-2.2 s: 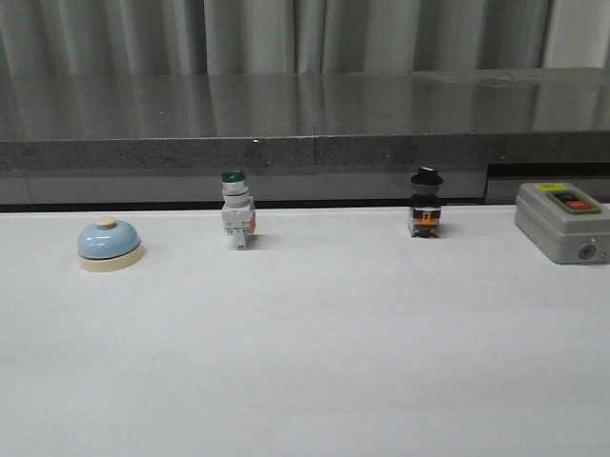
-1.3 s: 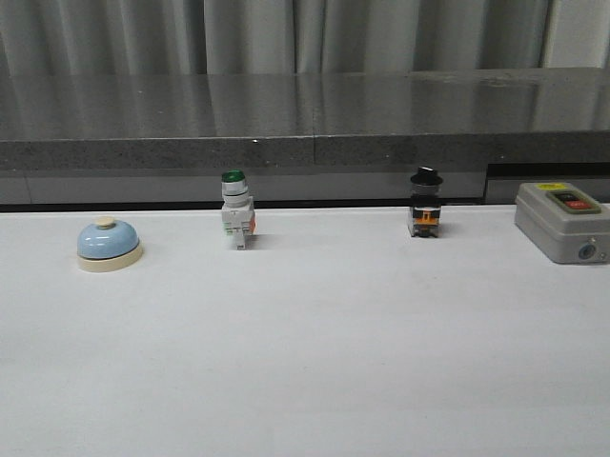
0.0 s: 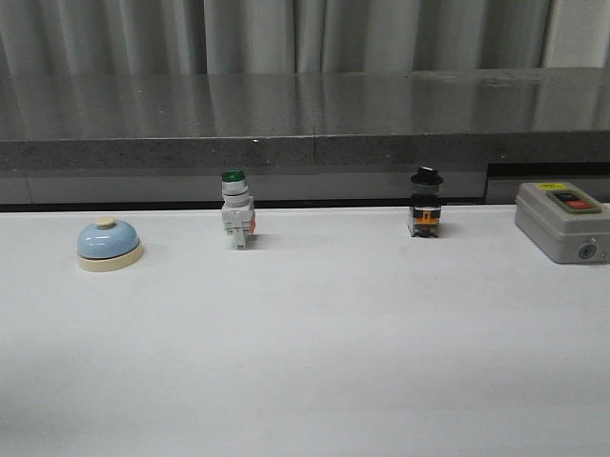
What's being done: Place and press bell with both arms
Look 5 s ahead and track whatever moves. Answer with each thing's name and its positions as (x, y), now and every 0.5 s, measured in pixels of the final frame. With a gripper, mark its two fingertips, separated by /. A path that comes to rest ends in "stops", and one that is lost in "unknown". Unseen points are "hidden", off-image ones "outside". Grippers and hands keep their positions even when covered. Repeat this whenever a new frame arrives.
blue bell with cream base: (110, 245) (110, 245) (110, 245) (110, 245) (108, 244) (107, 189) (195, 153) (306, 233) (329, 291) (330, 299) (330, 299)
robot's left gripper: outside outside/(54, 90) (65, 168)/(121, 163) (70, 222)/(125, 219) (80, 257)/(127, 255) (86, 220)/(126, 218) (160, 142)/(198, 145) (303, 244)/(343, 260) (300, 261)/(348, 281) (304, 223)/(333, 231) (171, 137)/(171, 137)

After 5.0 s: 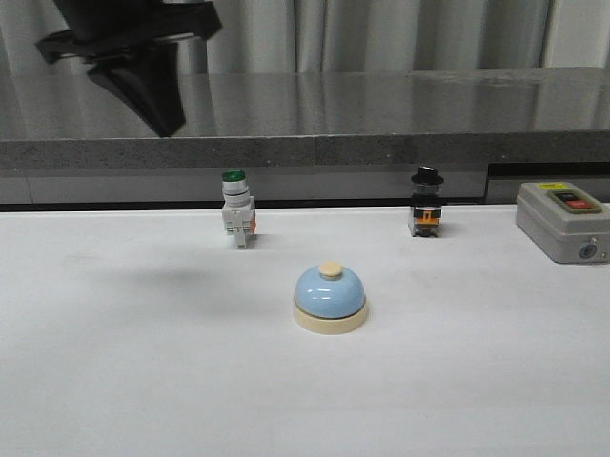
robot's left gripper: (171, 137)/(171, 137) (20, 73)/(20, 73) outside outside outside stops

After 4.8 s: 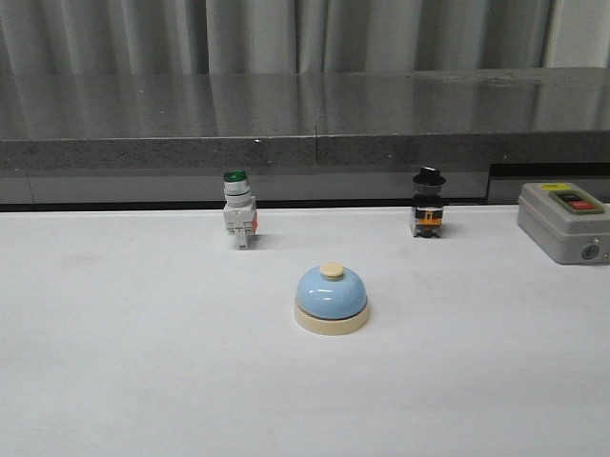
robot's right gripper: outside outside outside (553, 48)/(553, 48) (365, 148)/(365, 148) (330, 212)/(330, 212) (331, 232)/(331, 232) (408, 137)/(408, 137) outside outside outside

